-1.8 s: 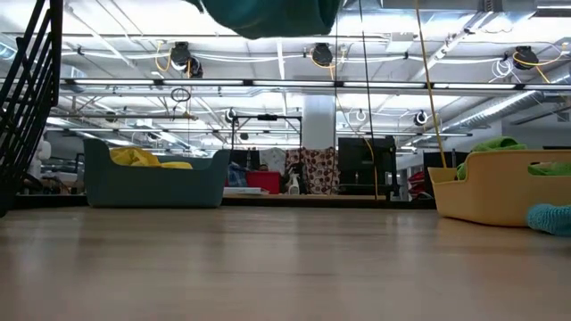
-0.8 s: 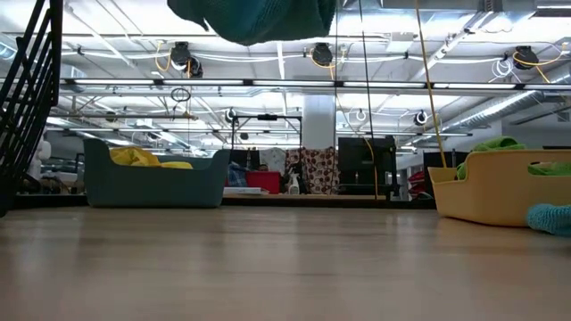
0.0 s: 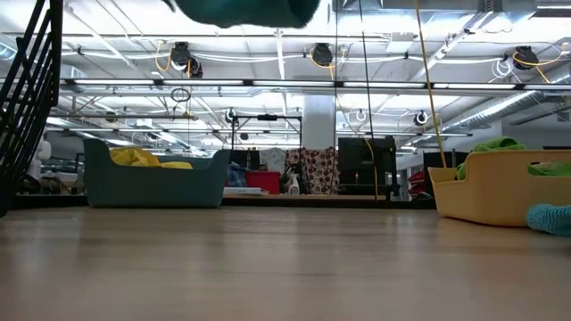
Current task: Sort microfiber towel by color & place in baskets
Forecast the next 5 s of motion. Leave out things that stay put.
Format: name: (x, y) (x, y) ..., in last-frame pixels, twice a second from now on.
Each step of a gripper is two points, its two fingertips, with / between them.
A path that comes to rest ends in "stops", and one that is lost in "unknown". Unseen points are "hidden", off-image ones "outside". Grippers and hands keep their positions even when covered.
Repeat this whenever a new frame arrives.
teal microfiber towel: (245, 9) (129, 13) hidden hidden hidden hidden hidden hidden hidden hidden hidden
teal microfiber towel: (551, 219) (551, 219) (551, 219) (551, 219) (551, 219) (551, 219) (551, 219) (551, 219) (551, 219) (509, 184) (456, 140)
robot's left gripper: outside outside outside outside outside outside (107, 33)/(65, 15) outside outside outside outside
robot's right gripper: outside outside outside outside outside outside (556, 2)/(487, 69) outside outside outside outside

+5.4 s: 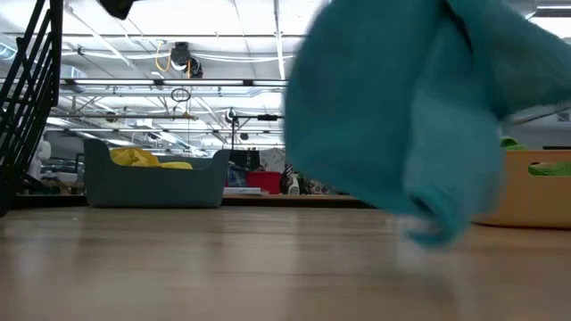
teal microfiber towel: (413, 105) (336, 90) (259, 74) (261, 71) (290, 71) (279, 63) (269, 52) (258, 37) (253, 27) (260, 28) (288, 32)

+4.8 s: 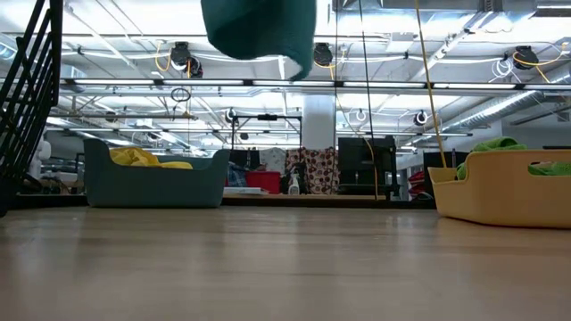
teal microfiber towel: (262, 29) (327, 35) (310, 35) (288, 27) (283, 18) (293, 13) (303, 7) (99, 7) hidden hidden hidden

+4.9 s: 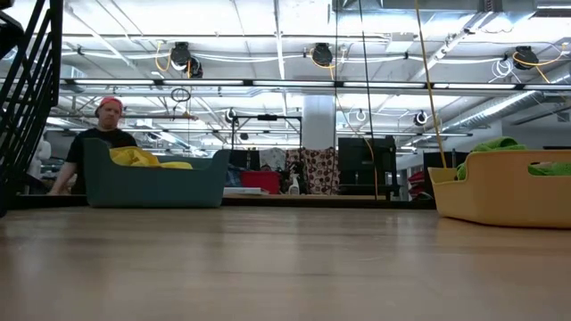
robot's left gripper: outside outside outside outside outside outside outside outside outside (258, 69)/(256, 69) (243, 105)/(242, 105)
robot's right gripper: outside outside outside outside outside outside outside outside outside (420, 39)/(420, 39) (439, 65)/(439, 65)

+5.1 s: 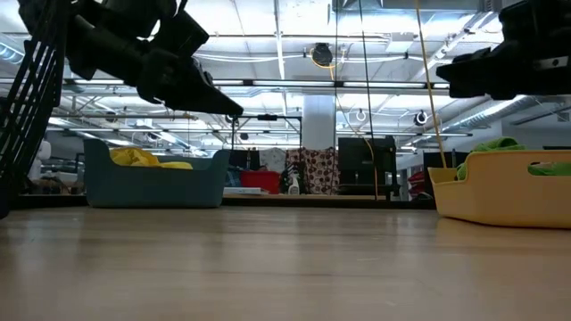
robot's left gripper: (241, 108)/(240, 109) (221, 103)/(219, 103) (193, 99)/(191, 98) (176, 107)/(174, 106) (169, 97)/(169, 97) (164, 92)/(164, 92) (159, 93)/(159, 93) (151, 88)/(151, 88) (146, 78)/(146, 78) stops
robot's right gripper: (436, 69)/(436, 69) (432, 93)/(432, 93) (431, 91)/(431, 91) (435, 88)/(435, 88) (450, 88)/(450, 88) (459, 75)/(459, 75) (461, 73)/(461, 73) (461, 73)/(461, 73) (460, 67)/(460, 67) (458, 74)/(458, 74) (458, 75)/(458, 75)

